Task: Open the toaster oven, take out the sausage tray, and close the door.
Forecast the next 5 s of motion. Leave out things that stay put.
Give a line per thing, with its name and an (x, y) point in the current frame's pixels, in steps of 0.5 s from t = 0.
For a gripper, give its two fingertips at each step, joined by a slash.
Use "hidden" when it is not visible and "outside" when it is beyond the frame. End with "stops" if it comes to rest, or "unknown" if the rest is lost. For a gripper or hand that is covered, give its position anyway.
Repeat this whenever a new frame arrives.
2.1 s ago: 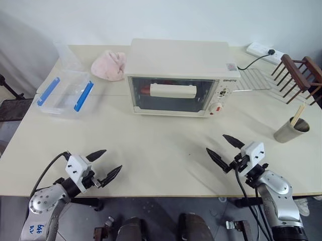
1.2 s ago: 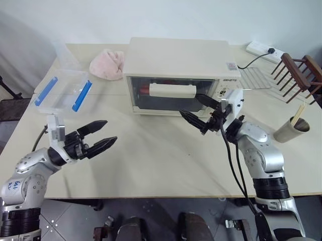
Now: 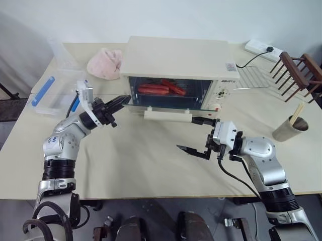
glass toaster oven door: (169, 110) (170, 119) (169, 130) (166, 135) (163, 135) (161, 135) (160, 136) (159, 135) (161, 135) (164, 136) (171, 137)
metal baking tray: (169, 88) (171, 89) (172, 89) (170, 89) (166, 89) (163, 89) (159, 90) (158, 90) (161, 95) (166, 101) (172, 108)
red sausage: (153, 91) (155, 91) (157, 91) (154, 91) (150, 90) (148, 91) (144, 93) (144, 93) (147, 99) (152, 106) (158, 106)
red sausage: (154, 87) (156, 87) (158, 87) (155, 87) (152, 86) (150, 87) (146, 89) (145, 89) (148, 95) (152, 99) (160, 96)
red sausage: (174, 87) (176, 87) (177, 87) (174, 87) (170, 87) (168, 87) (165, 89) (166, 89) (169, 95) (175, 101) (191, 101)
left gripper: (130, 95)/(131, 97) (134, 108)/(135, 110) (136, 124)/(138, 127) (126, 125)/(133, 132) (117, 123)/(130, 134) (118, 120)/(131, 131) (121, 110)/(133, 122) (122, 102)/(134, 112) (124, 95)/(136, 104) (125, 96)/(136, 106) (120, 109)/(129, 120)
right gripper: (191, 119)/(176, 145) (190, 113)/(175, 138) (187, 104)/(174, 128) (181, 94)/(170, 113) (171, 90)/(168, 102) (165, 93)/(164, 100) (162, 95)/(162, 99) (162, 96)/(162, 98) (164, 102)/(165, 105) (168, 111)/(169, 113) (176, 120)/(177, 123)

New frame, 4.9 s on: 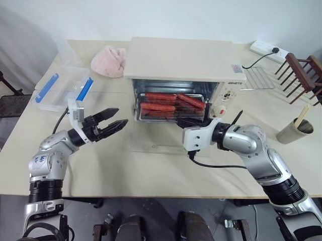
metal baking tray: (172, 108) (173, 110) (173, 119) (172, 121) (171, 123) (168, 125) (167, 127) (158, 128) (136, 141) (101, 145) (76, 153)
red sausage: (158, 107) (160, 102) (159, 112) (157, 113) (155, 114) (150, 115) (151, 118) (143, 119) (120, 133) (86, 143) (61, 155)
red sausage: (160, 96) (160, 97) (157, 107) (155, 108) (153, 109) (148, 110) (149, 112) (140, 114) (117, 128) (84, 136) (57, 150)
red sausage: (191, 101) (192, 102) (189, 109) (188, 110) (187, 111) (183, 110) (183, 113) (174, 112) (150, 123) (120, 123) (93, 129)
left gripper: (119, 109)/(128, 120) (121, 109)/(130, 120) (122, 107)/(131, 119) (128, 115)/(135, 123) (135, 123)/(139, 127) (143, 125)/(144, 127) (150, 128)/(150, 130) (145, 130)/(145, 132) (121, 144)/(121, 146) (92, 154)/(94, 156) (70, 164)/(72, 165)
right gripper: (176, 119)/(177, 123) (178, 123)/(178, 126) (179, 132)/(180, 135) (178, 133)/(179, 136) (177, 135)/(179, 138) (175, 137)/(177, 140) (175, 140)/(178, 143) (183, 129)/(182, 141) (219, 129)/(213, 153) (217, 142)/(216, 144) (202, 141)/(202, 143)

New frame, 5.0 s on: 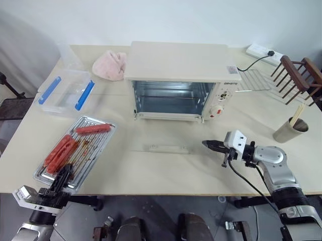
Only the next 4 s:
glass toaster oven door: (169, 137) (170, 113) (180, 99) (189, 99) (180, 98) (180, 98) (183, 98) (192, 100) (185, 99)
metal baking tray: (76, 153) (67, 160) (89, 163) (115, 155) (150, 140) (170, 146) (177, 156) (185, 154) (182, 155)
red sausage: (61, 155) (51, 161) (74, 160) (100, 149) (134, 140) (157, 146) (166, 155) (176, 152) (175, 153)
red sausage: (57, 150) (48, 156) (74, 152) (101, 140) (135, 133) (162, 141) (172, 150) (184, 148) (190, 146)
red sausage: (93, 129) (84, 134) (110, 141) (139, 137) (175, 139) (194, 156) (208, 161) (215, 160) (213, 160)
left gripper: (70, 164)/(72, 165) (59, 170)/(61, 171) (77, 171)/(78, 172) (101, 160)/(102, 162) (132, 144)/(132, 146) (152, 145)/(152, 147) (160, 153)/(160, 155) (171, 148)/(171, 150) (171, 148)/(170, 150)
right gripper: (202, 141)/(202, 143) (213, 118)/(213, 120) (216, 121)/(214, 130) (223, 138)/(216, 162) (230, 146)/(221, 171) (242, 158)/(232, 185) (245, 164)/(235, 191) (241, 168)/(232, 197) (247, 165)/(237, 193)

